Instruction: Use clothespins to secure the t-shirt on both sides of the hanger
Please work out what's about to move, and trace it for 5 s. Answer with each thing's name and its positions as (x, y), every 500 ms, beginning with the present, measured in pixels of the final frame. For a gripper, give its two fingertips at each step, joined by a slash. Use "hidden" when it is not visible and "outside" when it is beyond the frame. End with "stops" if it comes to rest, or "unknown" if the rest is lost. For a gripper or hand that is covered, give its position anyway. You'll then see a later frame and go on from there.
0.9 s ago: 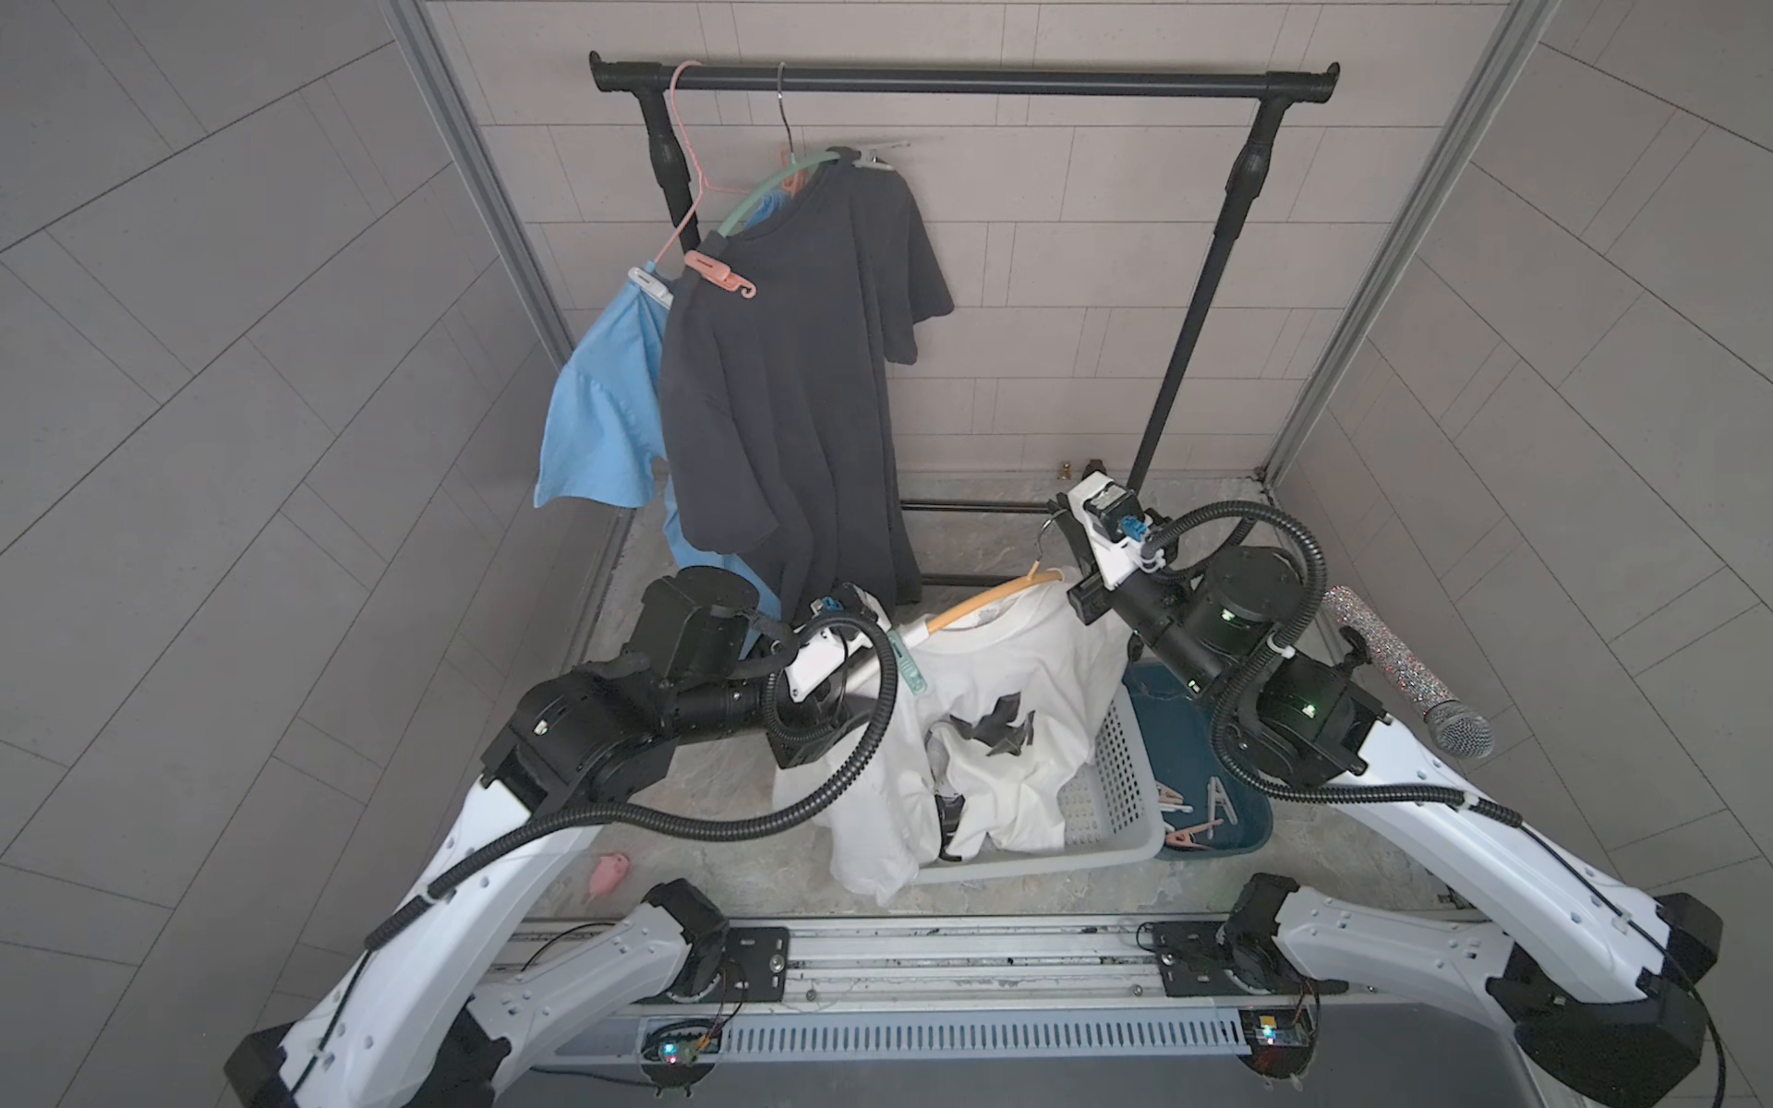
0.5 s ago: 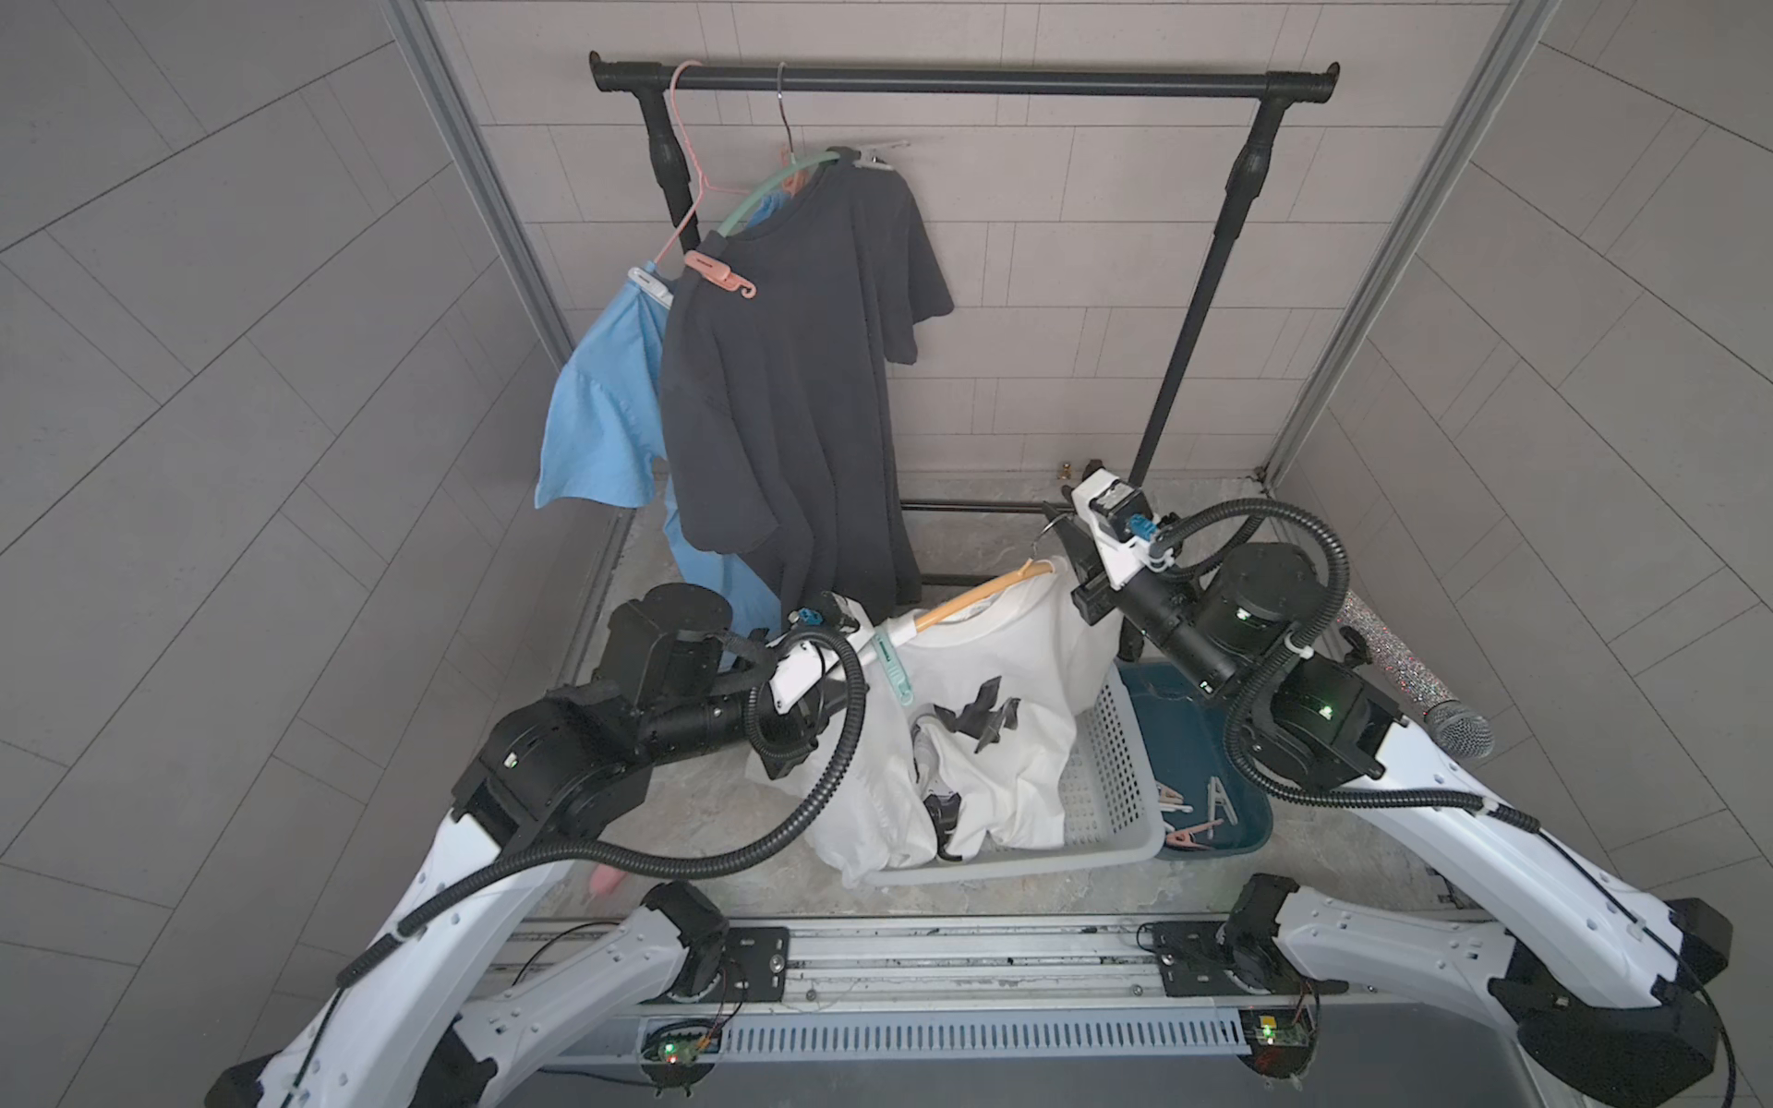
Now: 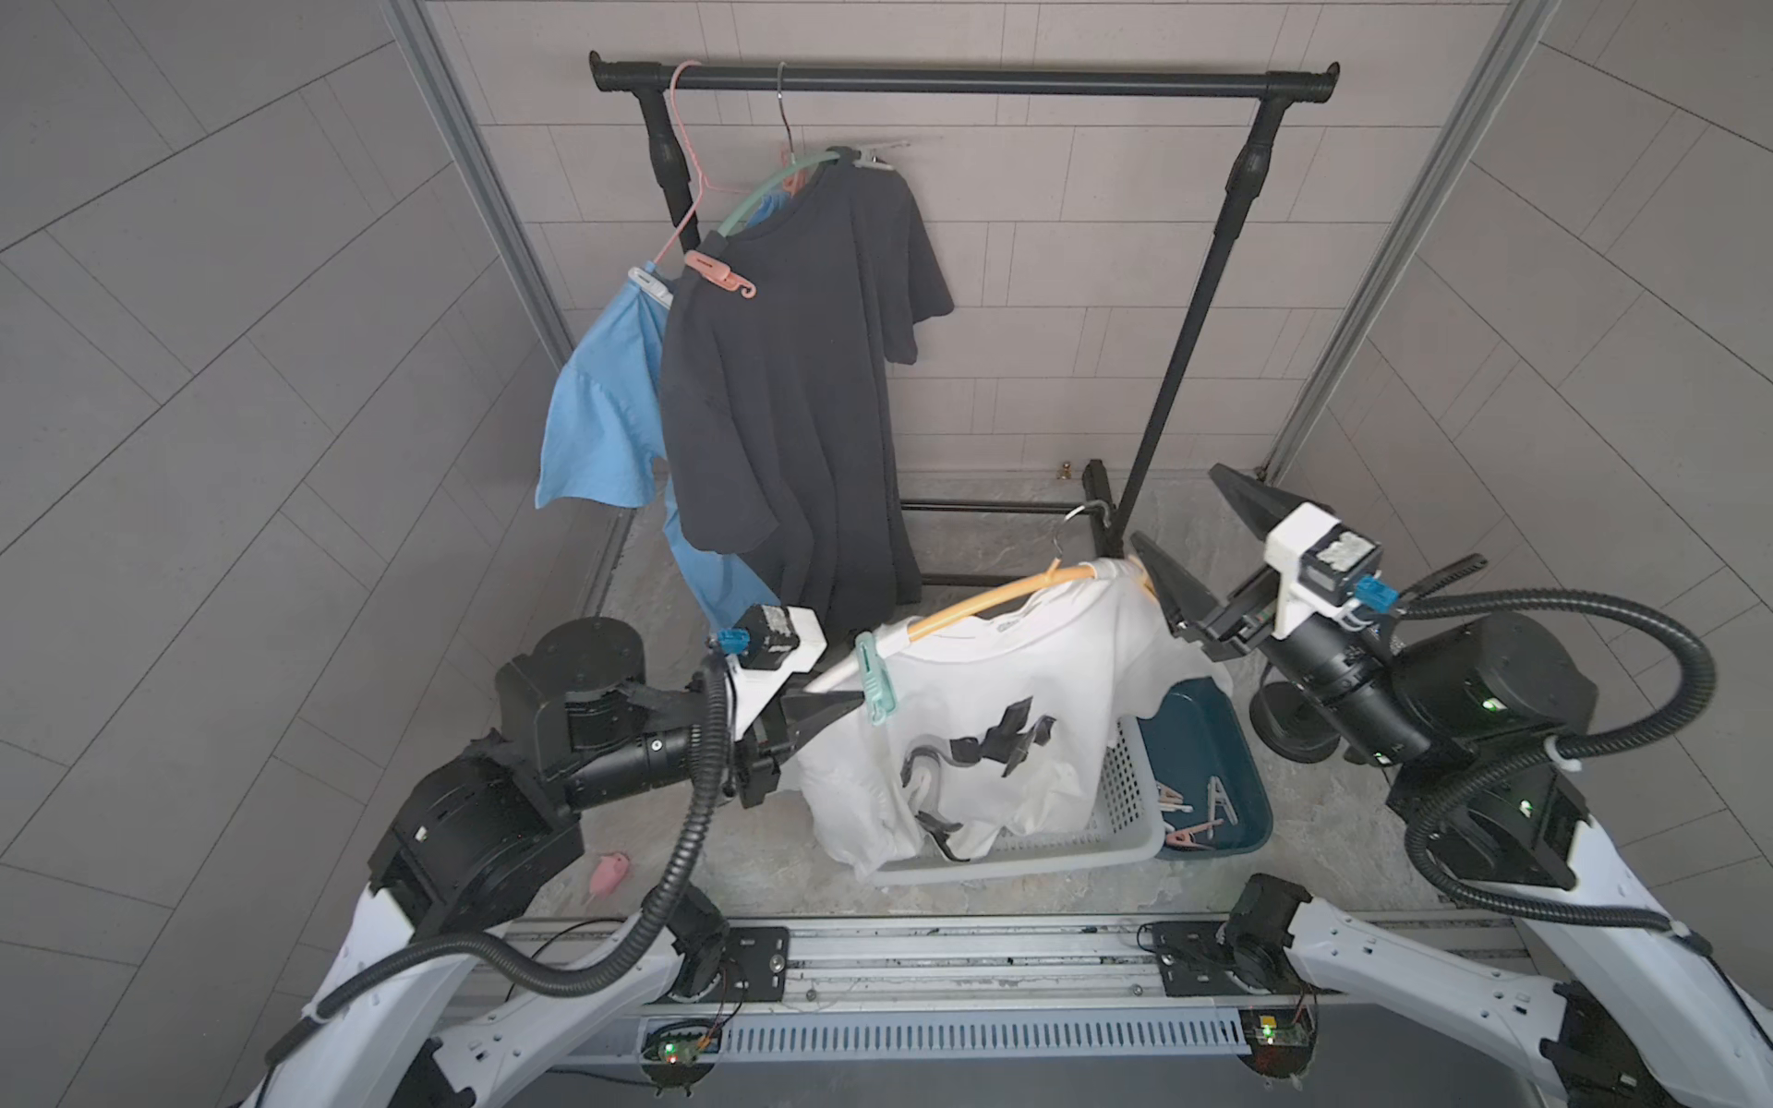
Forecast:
white printed t-shirt: (986, 709) (942, 665) (929, 526) (947, 458) (960, 450) (969, 444) (962, 434) (956, 409) stops
orange hanger: (992, 598) (956, 526) (925, 353) (930, 220) (963, 192) (986, 184) (968, 175) stops
mint green clothespin: (876, 676) (842, 626) (820, 496) (854, 362) (909, 310) (938, 278) (934, 259) (939, 259) (936, 273) (922, 269) (918, 269)
yellow clothespin: (1152, 584) (1103, 479) (1070, 284) (1043, 152) (1050, 139) (1050, 141) (1023, 132) (1018, 137) (1025, 145) stops
left gripper: (864, 695)/(853, 690) (837, 651)/(828, 645) (827, 530)/(818, 524) (863, 412)/(854, 404) (907, 360)/(899, 352) (940, 331)/(932, 322) (945, 310)/(934, 301) (950, 313)/(923, 302) (908, 373)/(833, 363) (781, 579)/(680, 578) (781, 637)/(660, 655)
right gripper: (1133, 535)/(1213, 465) (1238, 540)/(1360, 471) (1183, 620)/(1285, 543) (1134, 642)/(1224, 568) (1114, 652)/(1196, 583) (1099, 656)/(1177, 592) (1046, 656)/(1123, 600) (989, 654)/(1063, 600) (1007, 642)/(1085, 601) (1168, 629)/(1270, 625) (1164, 643)/(1260, 647)

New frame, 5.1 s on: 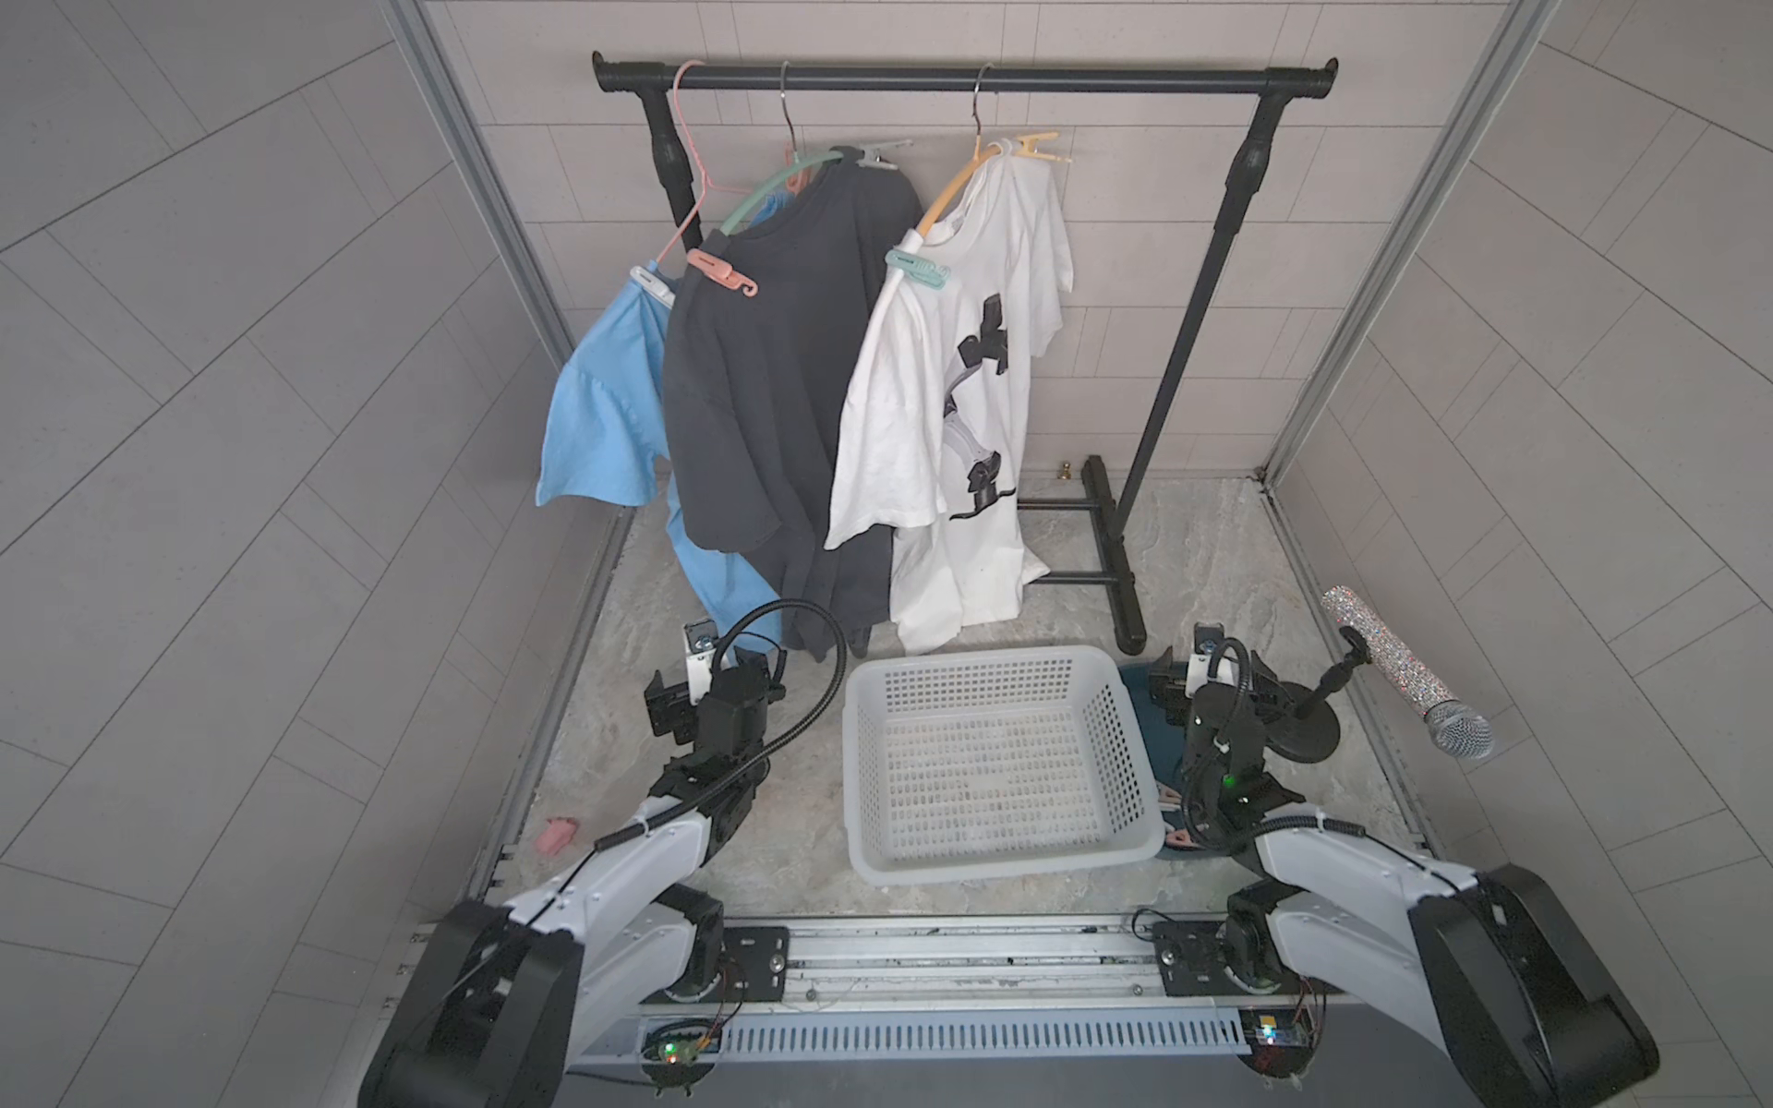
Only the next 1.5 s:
left gripper: (781, 648)/(657, 670) (771, 632)/(667, 641) stops
right gripper: (1163, 645)/(1258, 651) (1149, 635)/(1239, 636) (1144, 620)/(1236, 625) (1144, 611)/(1238, 619)

